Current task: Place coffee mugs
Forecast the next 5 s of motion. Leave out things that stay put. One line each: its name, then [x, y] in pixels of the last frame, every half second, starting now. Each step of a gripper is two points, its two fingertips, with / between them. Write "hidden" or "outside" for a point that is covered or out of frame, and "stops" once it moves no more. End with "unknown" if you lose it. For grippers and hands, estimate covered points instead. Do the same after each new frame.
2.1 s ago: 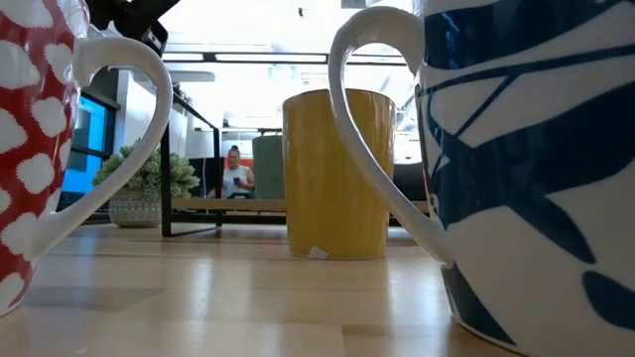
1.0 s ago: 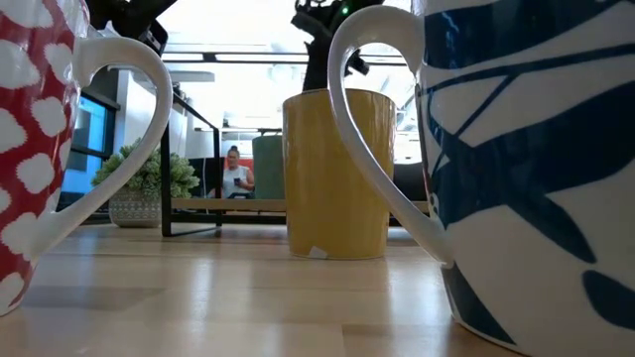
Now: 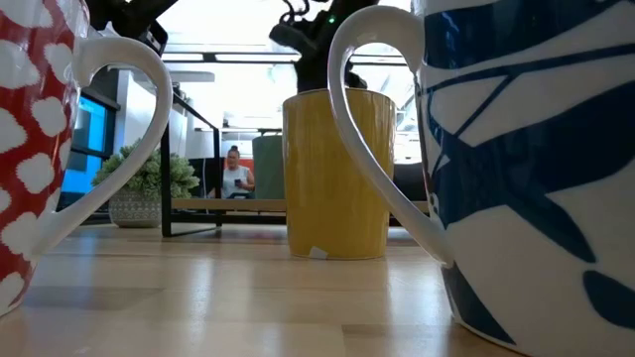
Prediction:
green mug: [283, 168] [283, 168] [283, 168] [281, 168] [279, 169] [276, 169] [271, 169] [268, 169] [261, 169] stops
robot's right gripper: [296, 129]/[298, 129] [293, 140]/[295, 140] [296, 144]/[297, 145] [288, 152]/[290, 152] [289, 153]/[291, 154] [301, 155]/[303, 155] [282, 159]/[284, 159] [297, 162]/[299, 162] [279, 153]/[281, 153] [290, 157]/[292, 157] [279, 149]/[281, 150]

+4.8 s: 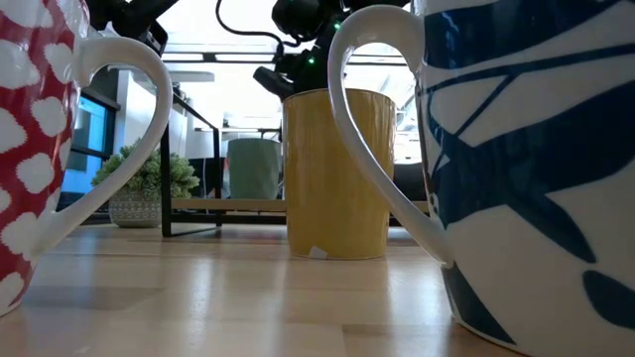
robot's left gripper: outside outside outside outside outside outside [175, 8]/outside [186, 16]/outside outside outside outside
robot's right gripper: [280, 149]/[282, 150] [288, 145]/[291, 145] [291, 155]/[293, 155] [285, 164]/[287, 164] [274, 169]/[276, 170] [279, 160]/[281, 161] [354, 65]/[355, 65] outside/[474, 2] [505, 34]/[504, 36] outside outside

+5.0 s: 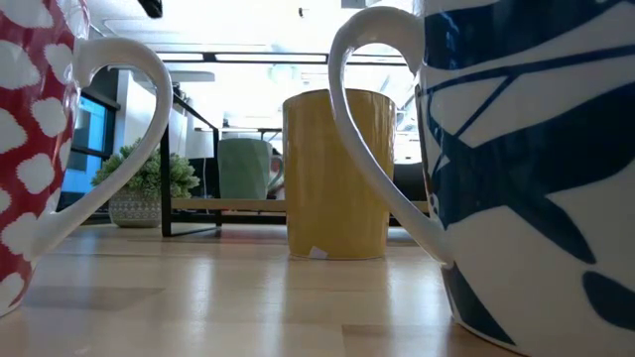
robot's left gripper: outside [150, 24]/[146, 7] [65, 30]/[55, 2] outside outside outside outside outside outside [15, 90]/[15, 90] [173, 54]/[173, 54]
robot's right gripper: outside [484, 7]/[481, 16] [485, 21]/[481, 31] [488, 19]/[483, 29] [488, 18]/[484, 29] [488, 21]/[484, 32] [489, 23]/[484, 34] [492, 20]/[486, 31] [492, 21]/[486, 32] [493, 21]/[487, 32] [492, 29]/[487, 40]

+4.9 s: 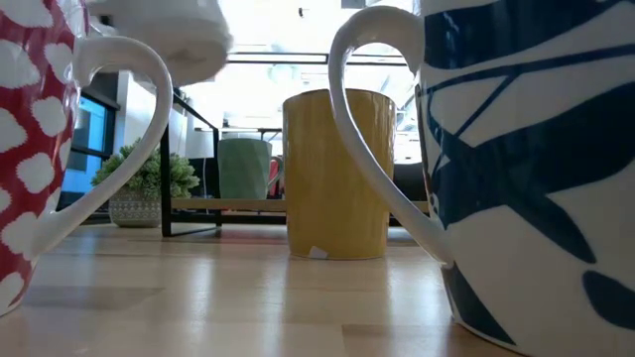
white mug: [161, 32] [206, 47] [252, 61] [254, 65] [259, 97] [264, 128] [267, 138] [265, 145] [261, 153] [258, 160] [258, 162]
robot's left gripper: [151, 54]/[151, 54] [207, 69]/[207, 69] [230, 80]/[230, 80] [228, 80]/[228, 80] [231, 101]/[231, 101] [232, 127]/[232, 127] [234, 132]/[234, 132] [234, 137]/[234, 137] [222, 147]/[222, 147] [219, 147]/[224, 149] [216, 145]/[227, 148]
robot's right gripper: [493, 26]/[487, 37] [492, 30]/[487, 41] [491, 26]/[486, 37] [496, 24]/[489, 35] [499, 22]/[491, 33] [515, 9]/[504, 23] [522, 6]/[509, 20] [522, 6]/[509, 19] outside/[511, 14] stops

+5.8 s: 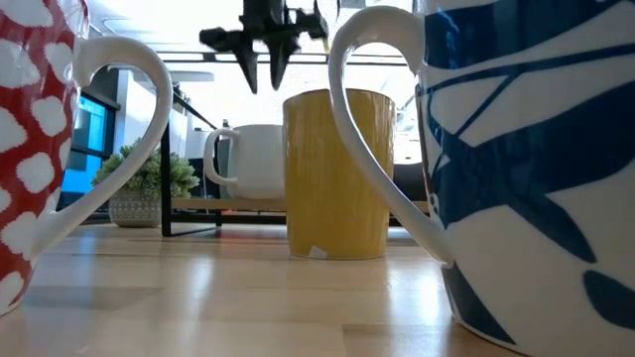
robot's left gripper: [252, 96]/[269, 95] outside outside [78, 58]/[58, 45] [67, 99]/[41, 81] [84, 86]/[60, 68] [90, 88]/[68, 71] [100, 90]/[81, 73] stops
robot's right gripper: [525, 3]/[511, 17] [505, 7]/[496, 17] outside/[479, 1] outside/[466, 1] [400, 21]/[406, 25] [330, 91]/[336, 93] [308, 131]/[310, 132] [304, 126]/[305, 126] [299, 122]/[299, 122] [297, 140]/[298, 141] [301, 147]/[302, 147]

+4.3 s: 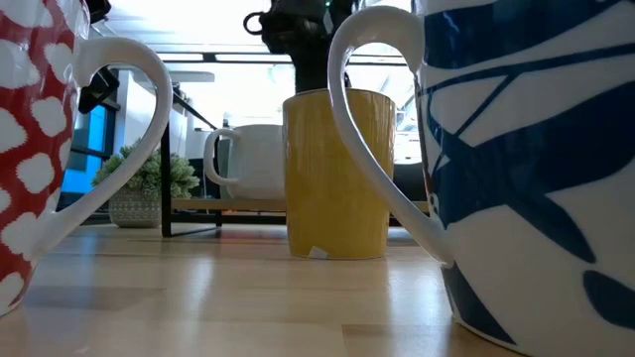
white mug: [259, 163] [259, 163] [251, 163] [248, 164] [248, 164] [241, 164] [233, 164] [228, 163] [224, 163] stops
robot's right gripper: [297, 132]/[297, 133] [300, 145]/[300, 146] [289, 143]/[290, 144] [294, 145]/[295, 145] [296, 148]/[297, 148] [286, 156]/[287, 156] [277, 153]/[278, 153] [271, 151]/[272, 151] [286, 137]/[287, 137] [345, 125]/[346, 125] [353, 130]/[354, 130]

